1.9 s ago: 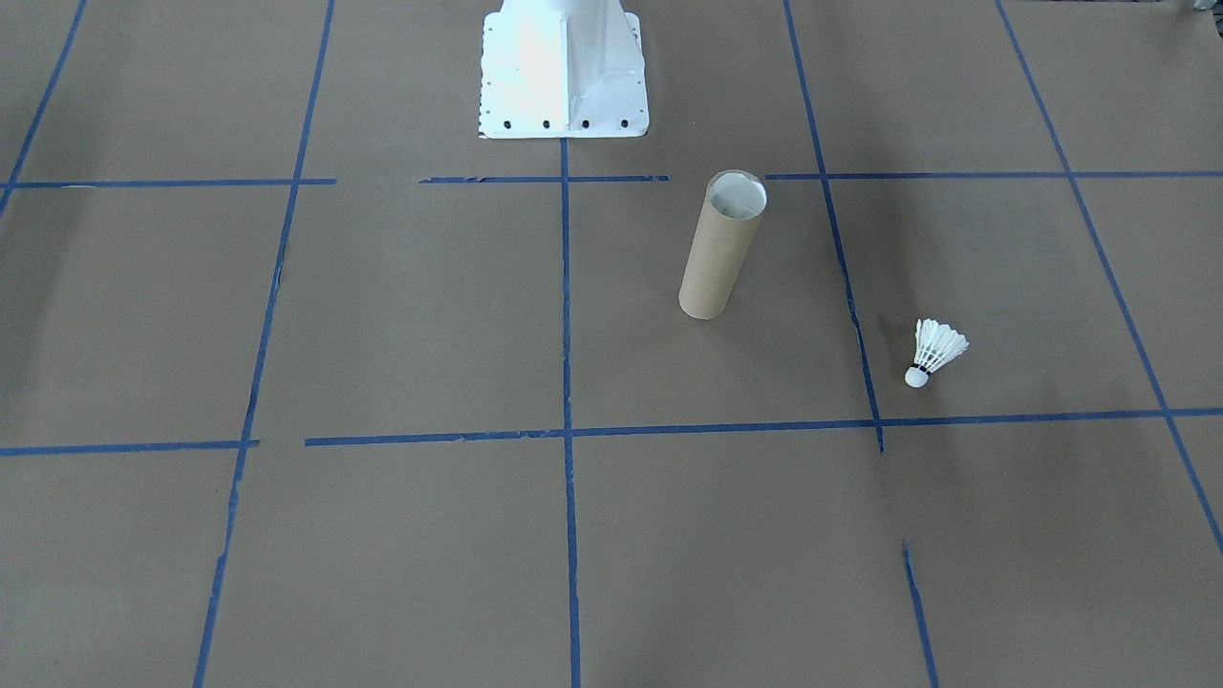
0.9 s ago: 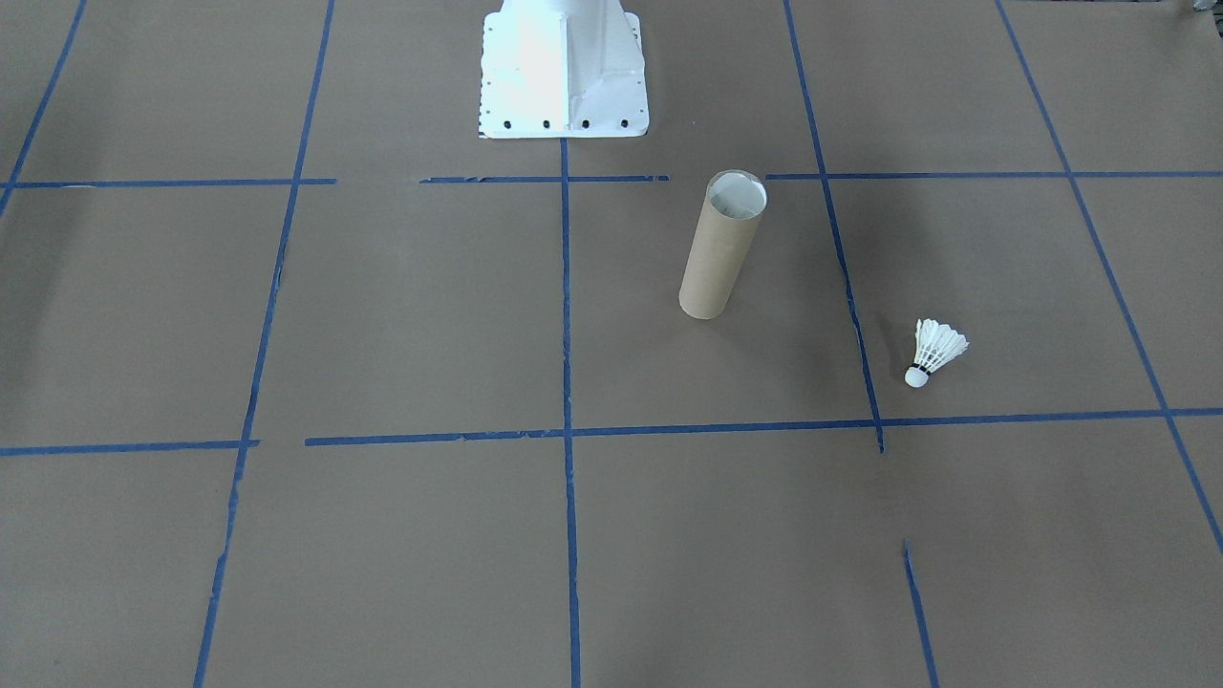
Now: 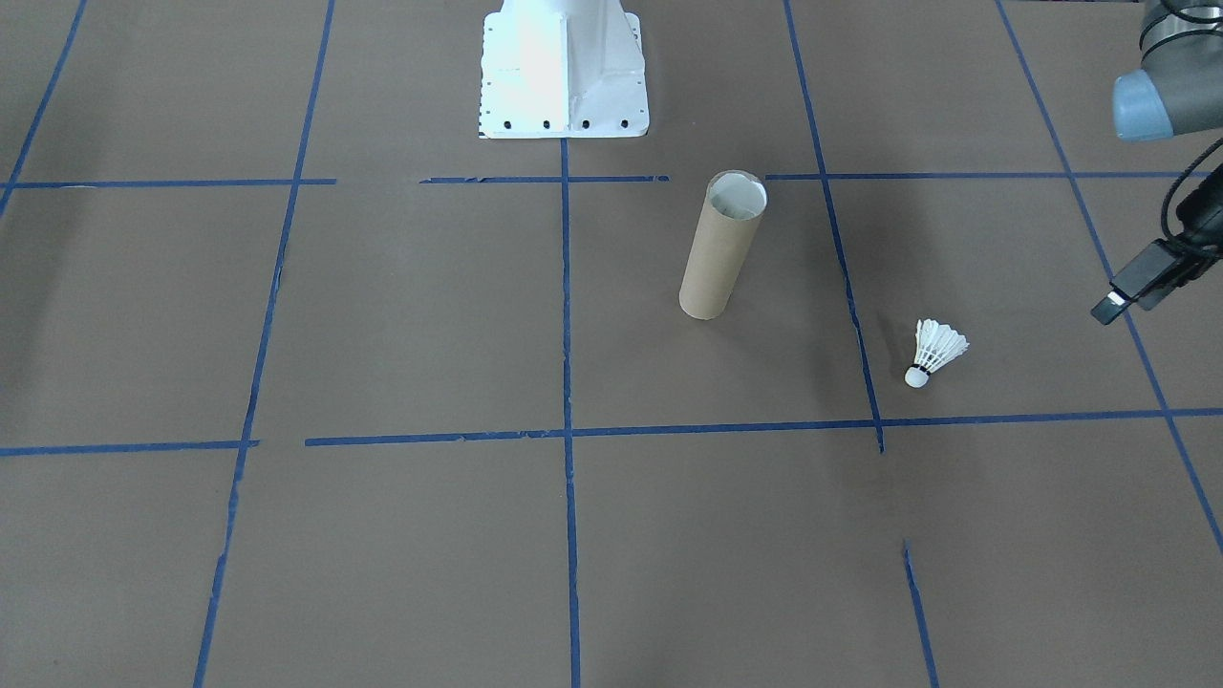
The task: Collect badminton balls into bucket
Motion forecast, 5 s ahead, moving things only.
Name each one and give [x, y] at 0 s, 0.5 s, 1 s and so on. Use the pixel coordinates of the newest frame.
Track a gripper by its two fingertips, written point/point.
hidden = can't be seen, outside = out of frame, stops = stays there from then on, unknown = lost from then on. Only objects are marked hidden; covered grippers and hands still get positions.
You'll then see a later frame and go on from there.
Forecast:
white feather shuttlecock: [934, 352] [934, 352] [934, 352] [934, 352] [934, 352] [933, 351] [930, 348] [932, 320] [936, 281] [939, 253] [942, 224]
black two-finger gripper: [1103, 319]/[1097, 312] [1047, 321]/[1041, 313] [991, 322]/[985, 314] [952, 328]/[947, 320] [935, 339]/[930, 330] [925, 345]/[922, 336] [926, 343]/[924, 336] [929, 315]/[927, 309] [933, 277]/[931, 271] [933, 245]/[930, 239] [933, 213]/[929, 207]

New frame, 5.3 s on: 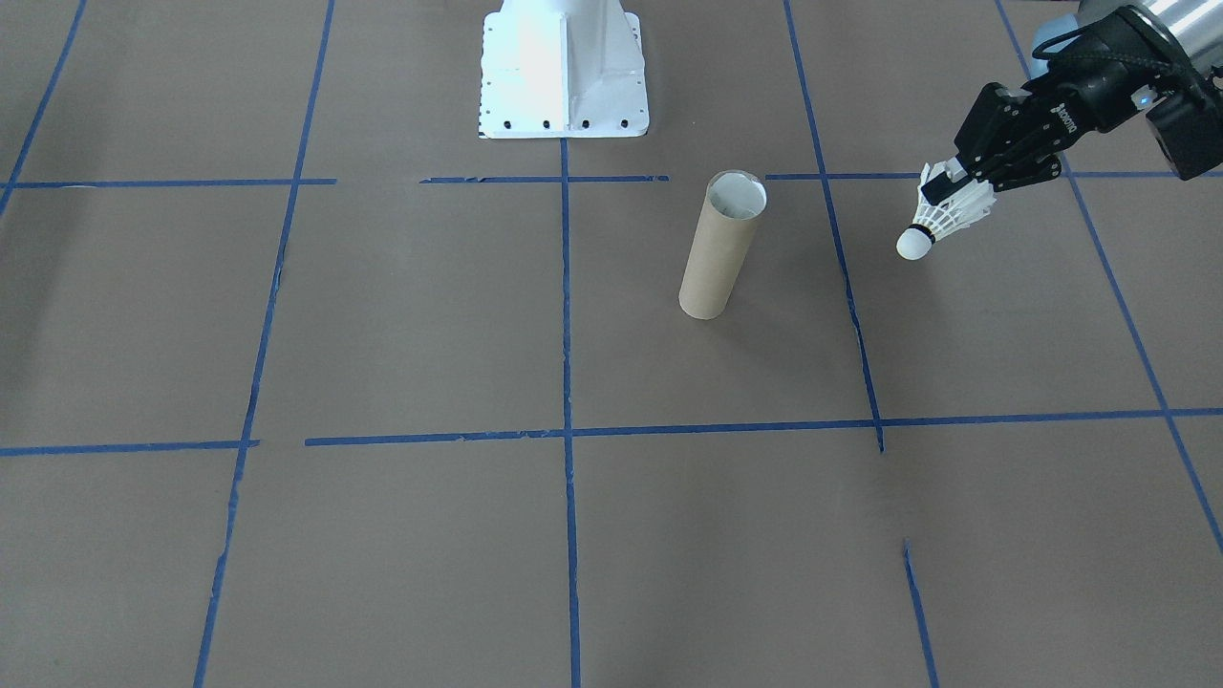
white feather shuttlecock: [944, 208] [927, 195] [894, 175] [851, 149] [807, 124] [759, 130] [744, 139] [754, 141] [765, 143] stops
black two-finger gripper: [933, 195]/[929, 189] [907, 179]/[903, 173] [871, 158]/[867, 154] [828, 134]/[823, 132] [784, 110]/[779, 110] [739, 116]/[732, 116] [728, 124]/[720, 124] [744, 124]/[736, 123] [760, 124]/[752, 123] [765, 129]/[757, 127] [766, 136]/[758, 133]

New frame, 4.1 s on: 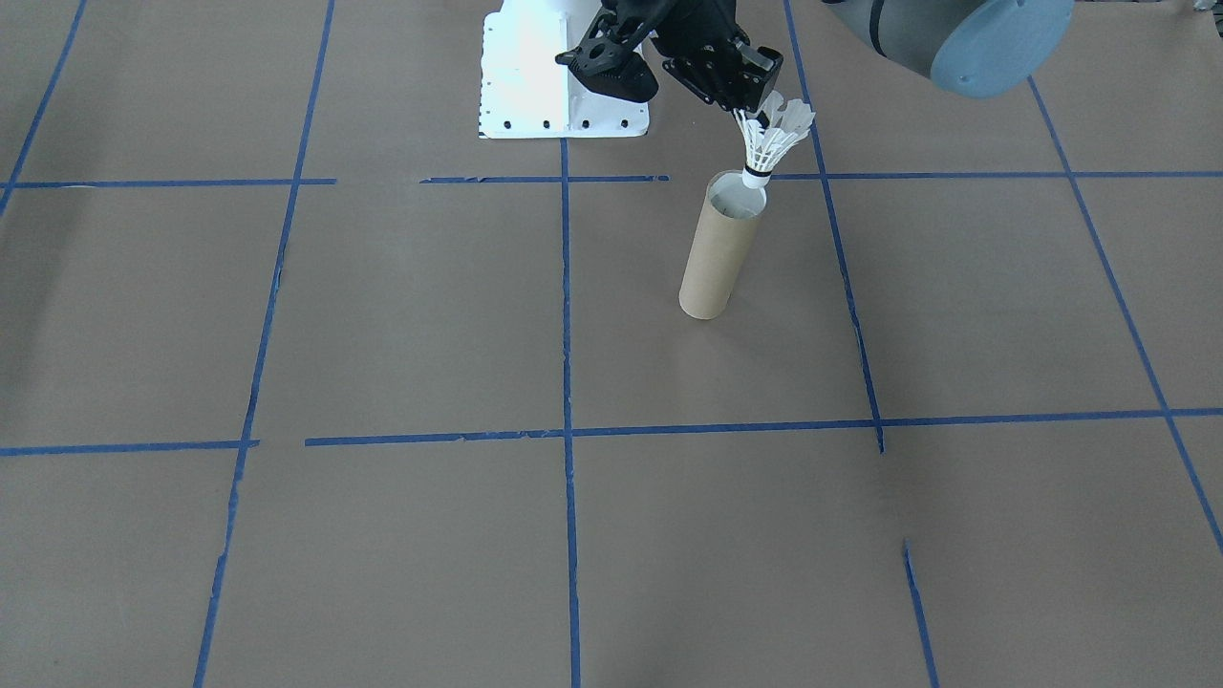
white feather shuttlecock: [768, 143] [768, 147] [768, 151] [765, 158] [747, 183] [736, 197] stops
black two-finger gripper: [764, 124]/[757, 122] [765, 131]/[757, 128] [766, 138]/[758, 134] [766, 144]/[756, 140] [765, 152]/[741, 140] [767, 152]/[725, 132] [775, 157]/[715, 131] [806, 205]/[734, 178] [907, 263]/[852, 234] [1009, 320]/[970, 289] [1082, 361]/[1055, 329]

